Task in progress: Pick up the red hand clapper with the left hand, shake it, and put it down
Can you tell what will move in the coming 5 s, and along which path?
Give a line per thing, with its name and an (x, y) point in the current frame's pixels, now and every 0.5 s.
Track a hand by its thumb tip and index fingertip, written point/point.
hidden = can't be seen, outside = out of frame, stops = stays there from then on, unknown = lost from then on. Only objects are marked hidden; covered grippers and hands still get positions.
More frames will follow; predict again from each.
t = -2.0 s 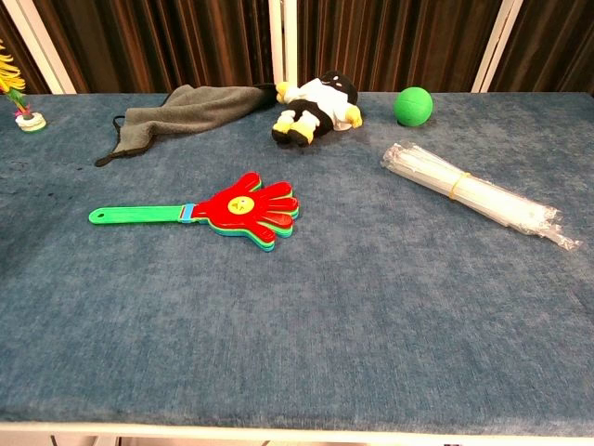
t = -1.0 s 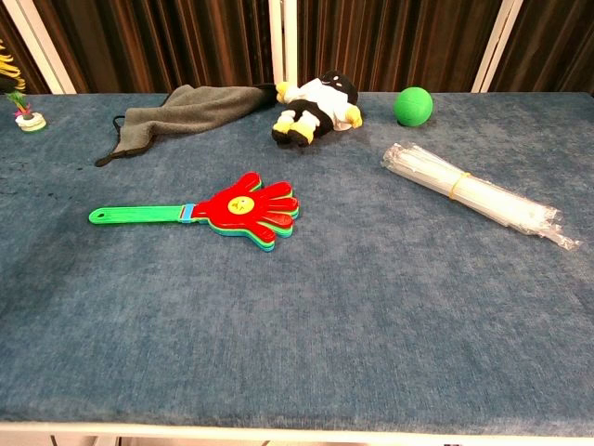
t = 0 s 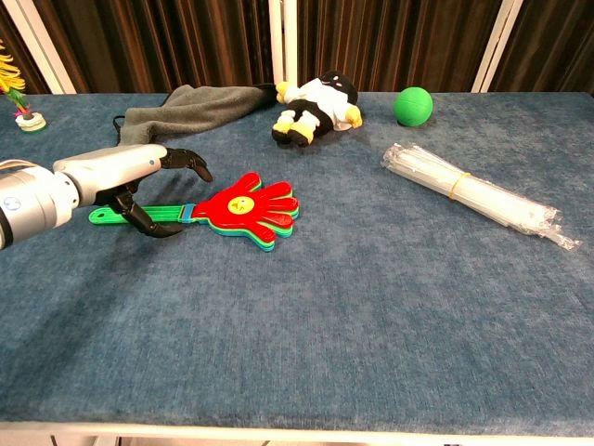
red hand clapper with green handle: (223, 211) (223, 211) (222, 206) (219, 184) (215, 177) (198, 158) (180, 123) (121, 38) (5, 7) (132, 111) (43, 19)
left robot hand: (182, 229)/(211, 180) (196, 226)/(215, 195) (198, 215)/(209, 192) (193, 192)/(202, 170) (187, 205)/(201, 163) (187, 183)/(178, 141) (174, 156)/(166, 123) (131, 93)/(133, 71) (74, 26)/(58, 6) (104, 123)/(110, 82) (67, 20)/(24, 20)

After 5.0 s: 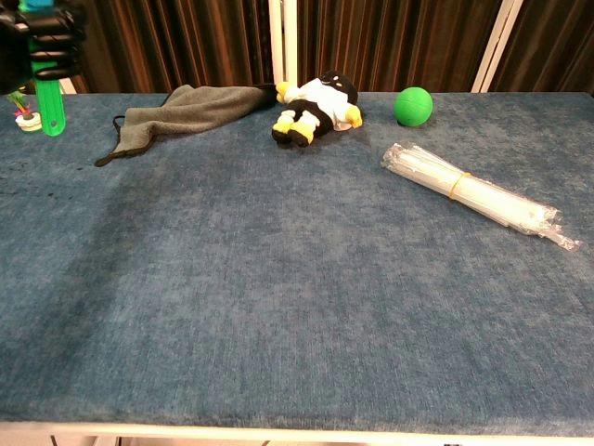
red hand clapper with green handle: (43, 19) (41, 35) (92, 101) (17, 25) (40, 52) (134, 148) (82, 31) (78, 55) (134, 158) (114, 93) (174, 115)
left robot hand: (67, 20)/(24, 20) (54, 35)/(25, 31) (75, 113)/(77, 84) (42, 52)/(4, 54) (59, 69)/(31, 67) (110, 155)/(126, 137) (86, 70)/(50, 74) (84, 83)/(58, 81) (106, 176)/(122, 146) (110, 140)/(91, 121) (158, 157)/(153, 138)

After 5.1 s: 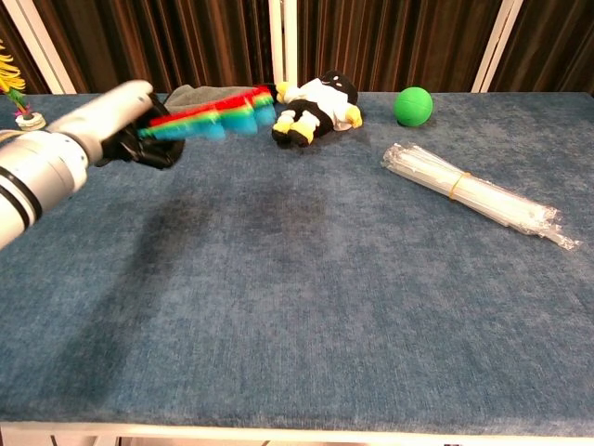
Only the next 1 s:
red hand clapper with green handle: (190, 124) (231, 214) (232, 221)
left robot hand: (170, 164)/(170, 144) (197, 209)/(234, 112) (86, 176)/(122, 59)

